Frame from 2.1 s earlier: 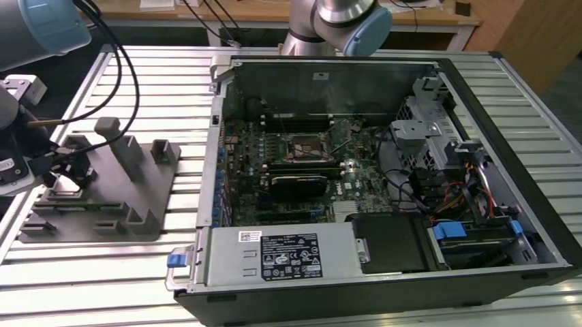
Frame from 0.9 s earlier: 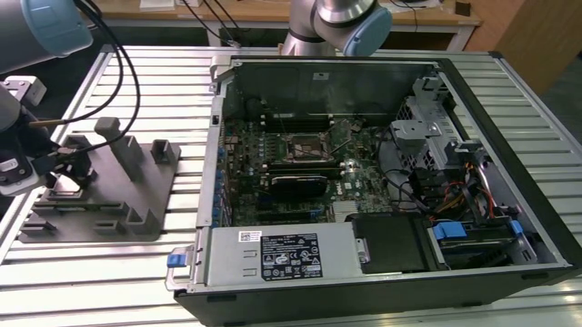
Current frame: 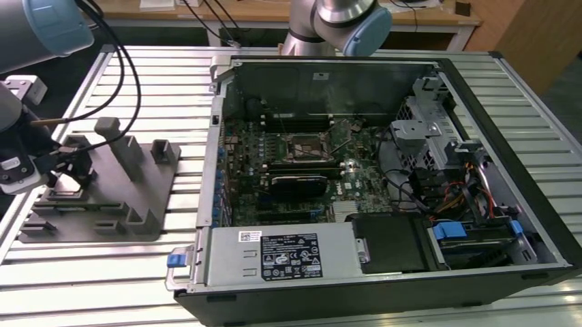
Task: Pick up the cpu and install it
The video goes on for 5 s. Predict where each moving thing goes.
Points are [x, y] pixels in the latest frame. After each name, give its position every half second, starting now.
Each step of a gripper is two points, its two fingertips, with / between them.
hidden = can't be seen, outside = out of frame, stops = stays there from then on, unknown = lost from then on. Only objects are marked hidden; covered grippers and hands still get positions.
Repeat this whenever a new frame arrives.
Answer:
silver square CPU: [68, 184] [68, 184] [68, 184] [68, 184] [68, 184] [67, 183] [65, 180] [62, 175] [56, 170] [51, 165] [47, 161]
gripper: [86, 182]/[57, 182] [87, 182]/[57, 182] [87, 182]/[57, 182] [85, 182]/[60, 183] [85, 182]/[60, 183] [84, 181]/[58, 181] [82, 178]/[56, 178] [79, 174]/[52, 174] [74, 169]/[47, 169] [70, 164]/[43, 164] [67, 160]/[39, 160]

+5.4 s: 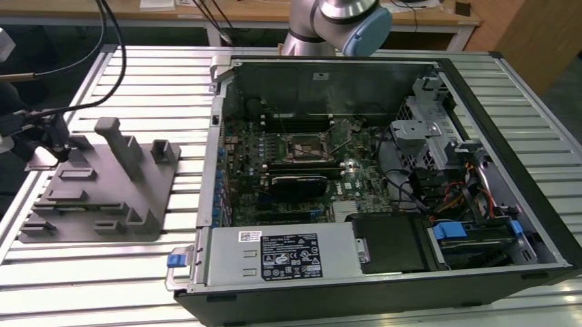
silver square CPU: [44, 157] [39, 152] [35, 147] [30, 142] [25, 137] [21, 133] [18, 129] [15, 125] [11, 121] [7, 117] [4, 112]
gripper: [64, 156]/[35, 156] [60, 151]/[31, 151] [56, 146]/[27, 146] [53, 141]/[22, 141] [49, 136]/[18, 137] [45, 132]/[14, 132] [43, 128]/[11, 129] [40, 125]/[8, 126] [38, 122]/[5, 122] [34, 118]/[1, 118] [30, 113]/outside

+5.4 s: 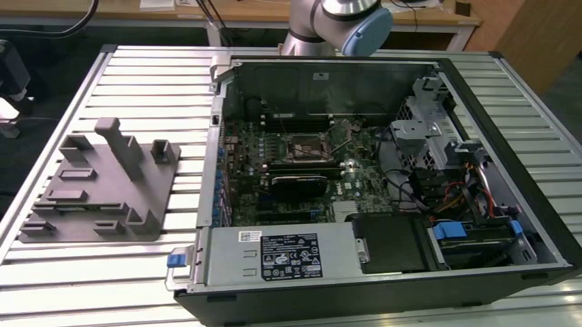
silver square CPU: [1, 109] [0, 105] [0, 101] [0, 97] [0, 93] [1, 92] [1, 91] [2, 90] [8, 90] [18, 90] [27, 90]
gripper: [28, 109]/outside [25, 105]/outside [21, 100]/outside [16, 94]/outside [13, 90]/outside [13, 90]/outside [17, 90]/outside [25, 90]/outside [36, 90]/[1, 90] [46, 90]/[11, 90] [54, 90]/[19, 90]

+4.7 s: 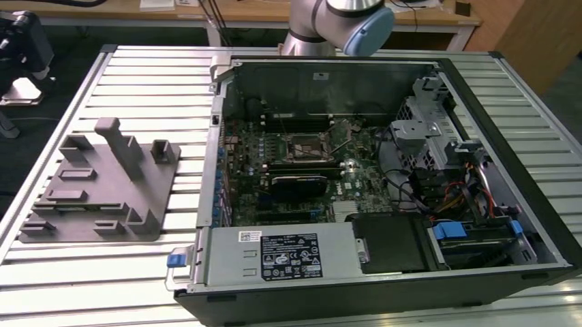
silver square CPU: [22, 90] [30, 90] [39, 90] [46, 90] [53, 90] [61, 90] [72, 90] [82, 90] [91, 90] [102, 90] [112, 89]
gripper: [50, 90]/[14, 90] [57, 90]/[22, 90] [64, 90]/[29, 90] [71, 90]/[36, 90] [78, 90]/[43, 90] [86, 90]/[52, 90] [96, 90]/[61, 90] [104, 90]/[70, 90] [114, 90]/[80, 90] [124, 90]/[90, 90] [135, 90]/[101, 90]

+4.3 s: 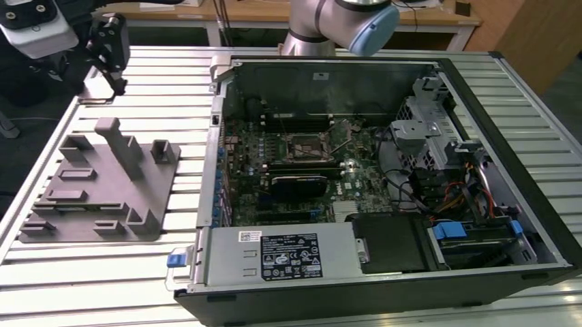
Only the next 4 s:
silver square CPU: [97, 90] [108, 89] [120, 89] [132, 89] [144, 89] [156, 89] [166, 89] [179, 89] [197, 89]
gripper: [120, 90]/[86, 90] [130, 90]/[96, 90] [142, 90]/[108, 90] [153, 90]/[119, 90] [165, 90]/[131, 90] [177, 90]/[143, 90] [187, 90]/[154, 90] [199, 90]/[166, 90] [216, 90]/[183, 90]

